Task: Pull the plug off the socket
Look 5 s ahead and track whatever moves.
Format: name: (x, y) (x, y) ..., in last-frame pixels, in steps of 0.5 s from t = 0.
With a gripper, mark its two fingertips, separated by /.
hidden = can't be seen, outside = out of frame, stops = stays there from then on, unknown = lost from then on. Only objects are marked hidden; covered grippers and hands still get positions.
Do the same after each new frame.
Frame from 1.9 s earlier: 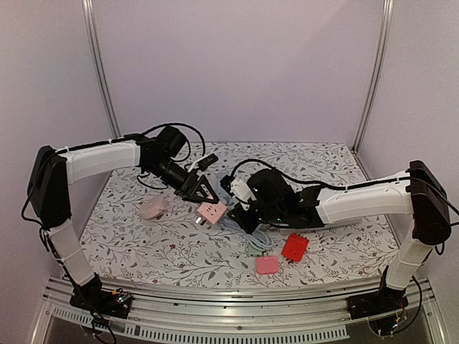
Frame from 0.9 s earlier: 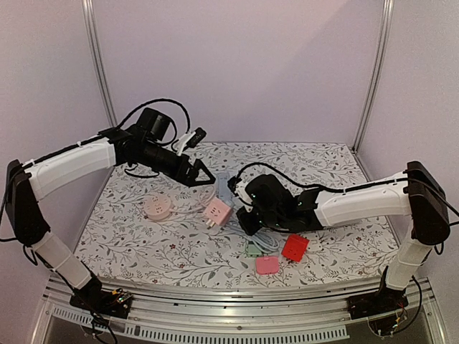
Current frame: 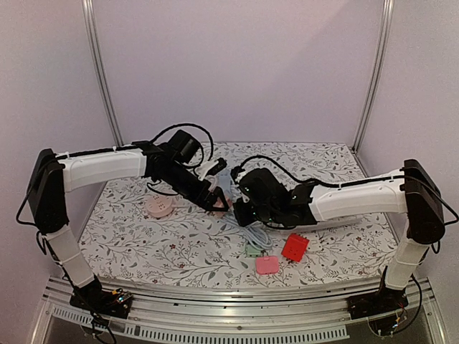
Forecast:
pink cube socket: (219, 207) (217, 208) (216, 211) (216, 213) (216, 213) (219, 212) (222, 210) (223, 209) (222, 209) (227, 207) (234, 202)
round pink power strip: (159, 206) (158, 206) (157, 206) (157, 206) (157, 206) (159, 206) (163, 206) (165, 206) (166, 206) (169, 206) (178, 203)
blue power strip with cable: (239, 216) (237, 217) (237, 218) (237, 218) (237, 218) (239, 217) (243, 215) (245, 213) (245, 213) (247, 214) (253, 212)
robot's left gripper: (209, 201)/(227, 209) (207, 201)/(225, 211) (209, 201)/(224, 210) (210, 202)/(222, 210) (210, 202)/(222, 210) (213, 201)/(224, 210) (217, 197)/(228, 206) (218, 198)/(229, 208) (216, 198)/(227, 204) (221, 197)/(232, 205) (228, 191)/(239, 202)
robot's right gripper: (237, 205)/(237, 205) (233, 207)/(234, 207) (231, 209)/(231, 209) (230, 209)/(231, 209) (231, 209)/(231, 209) (233, 208)/(234, 208) (238, 204)/(239, 204) (240, 205)/(240, 205) (237, 204)/(238, 204) (243, 201)/(244, 201) (251, 196)/(251, 196)

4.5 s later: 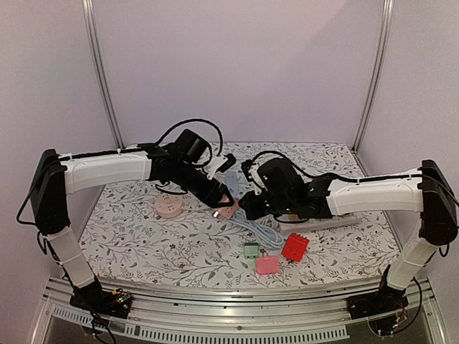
pink cube socket: (227, 207) (234, 202) (223, 206) (222, 206) (228, 199) (225, 203) (214, 210) (211, 208) (211, 204) (200, 196) (188, 182)
round pink power strip: (169, 206) (178, 203) (171, 202) (169, 202) (175, 199) (174, 199) (168, 200) (166, 199) (168, 196) (160, 194) (154, 190)
blue power strip with cable: (247, 214) (253, 212) (245, 215) (244, 216) (249, 212) (246, 214) (238, 219) (238, 216) (245, 207) (252, 204) (246, 214)
robot's left gripper: (220, 197)/(231, 205) (227, 192)/(238, 202) (221, 190)/(232, 197) (212, 199)/(223, 204) (221, 187)/(233, 196) (220, 189)/(231, 197) (206, 200)/(217, 205) (206, 196)/(217, 202) (211, 186)/(222, 194) (196, 189)/(207, 193) (180, 175)/(191, 174)
robot's right gripper: (242, 202)/(243, 201) (250, 197)/(251, 197) (243, 198)/(243, 198) (233, 205)/(234, 205) (245, 192)/(246, 192) (244, 197)/(244, 197) (228, 206)/(228, 206) (229, 202)/(229, 202) (237, 190)/(238, 190) (248, 190)/(249, 190) (239, 200)/(240, 200)

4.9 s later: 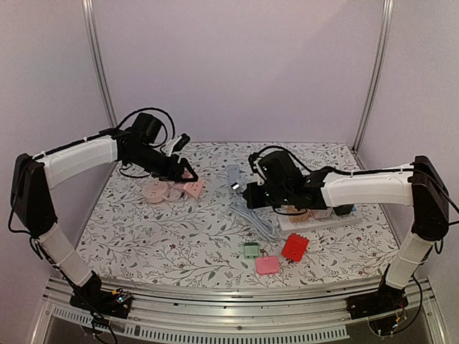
pink cube socket: (191, 186) (182, 174) (188, 175) (199, 180) (208, 188) (210, 191) (211, 191) (222, 176) (222, 175) (219, 180) (217, 185)
round pink power strip: (156, 191) (148, 188) (157, 192) (173, 200) (189, 210) (193, 213) (194, 216) (202, 218) stops
blue power strip with cable: (250, 209) (233, 231) (237, 229) stops
small green adapter: (251, 250) (251, 250) (256, 243) (259, 239) stops
pink plug: hidden hidden hidden (208, 188) (219, 196) (222, 200) (224, 200) (232, 188) (231, 188) (229, 191) (227, 194)
robot's left gripper: (184, 179)/(196, 179) (175, 170)/(185, 166) (179, 169)/(188, 165) (197, 176)/(202, 172) (208, 183)/(208, 179) (212, 187)/(212, 183) (213, 185)/(213, 181) (195, 165)/(208, 170) (208, 181)/(222, 189) (210, 185)/(222, 190) (211, 189)/(221, 193)
robot's right gripper: (243, 196)/(244, 196) (221, 220)/(222, 220) (227, 218)/(242, 213) (231, 200)/(253, 192) (221, 212)/(238, 192) (213, 212)/(224, 197) (217, 206)/(217, 206) (233, 201)/(234, 201) (235, 202)/(236, 202) (234, 205)/(234, 205) (232, 208)/(232, 207)

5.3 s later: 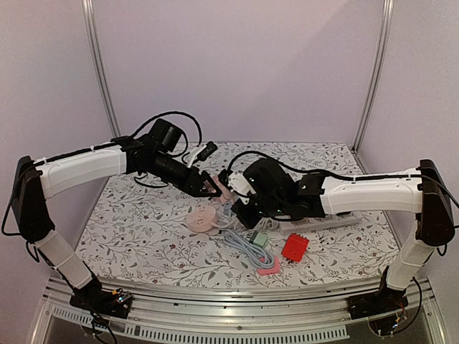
pink cube socket: (216, 187) (217, 186) (219, 184) (221, 181) (220, 180) (217, 180) (216, 180) (217, 178) (216, 176) (213, 176) (211, 176)
pink plug: (225, 196) (227, 195) (229, 194) (231, 191) (229, 189) (225, 187) (223, 187) (225, 186) (224, 183) (220, 182) (218, 182)
robot's left gripper: (211, 190)/(220, 194) (211, 190)/(220, 194) (210, 188)/(221, 194) (210, 184)/(222, 191) (208, 184)/(219, 188) (206, 185)/(214, 187) (204, 183)/(214, 186) (205, 180)/(216, 185) (204, 180)/(213, 183) (201, 179)/(208, 180) (198, 180)/(207, 182)
robot's right gripper: (231, 210)/(232, 210) (232, 210)/(232, 209) (233, 211)/(234, 210) (235, 207)/(235, 207) (232, 205)/(233, 205) (226, 204)/(227, 203) (226, 204)/(227, 203) (229, 203)/(230, 202) (228, 201)/(229, 201) (222, 198)/(223, 197) (222, 199)/(222, 199)

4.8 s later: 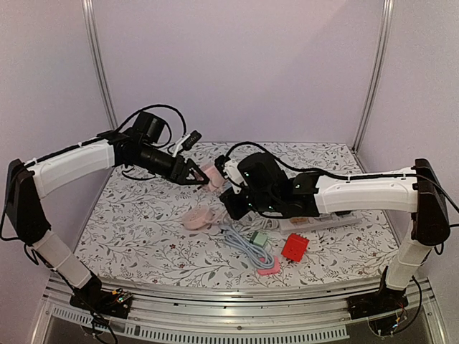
pink cube socket: (211, 176) (212, 174) (213, 173) (210, 175) (210, 177) (211, 177) (212, 177) (211, 175) (208, 174) (198, 173) (187, 170)
robot's left gripper: (199, 179)/(207, 180) (198, 178)/(209, 183) (200, 178)/(211, 183) (199, 179)/(208, 181) (197, 181)/(206, 182) (196, 182)/(209, 187) (198, 180)/(211, 185) (199, 180)/(209, 181) (197, 179)/(207, 179) (183, 177)/(197, 181) (169, 172)/(184, 174)

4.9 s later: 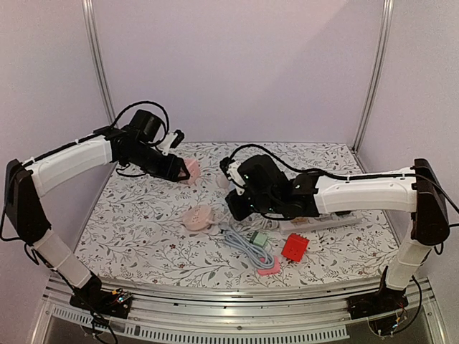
pink cube socket: (189, 171) (178, 166) (180, 168) (190, 175) (203, 179) (209, 187) stops
round pink power strip: (198, 218) (191, 225) (190, 230) (190, 232) stops
pink plug: (222, 181) (197, 207) (208, 224) (210, 231) (204, 247) (210, 293) (212, 307) stops
robot's left gripper: (174, 174)/(188, 177) (164, 169)/(178, 171) (166, 172)/(180, 173) (177, 180)/(191, 183) (191, 181)/(207, 182) (200, 191)/(215, 193) (200, 192)/(215, 193) (196, 188)/(222, 190) (172, 153)/(198, 152) (139, 150)/(163, 148) (138, 152)/(161, 148)
robot's right gripper: (226, 200)/(227, 200) (202, 229)/(203, 229) (209, 245)/(218, 239) (213, 234)/(238, 219) (248, 203)/(276, 193) (274, 200)/(300, 196) (284, 200)/(311, 196) (287, 201)/(314, 196) (285, 196)/(312, 191) (284, 205)/(306, 201) (287, 212)/(306, 208)

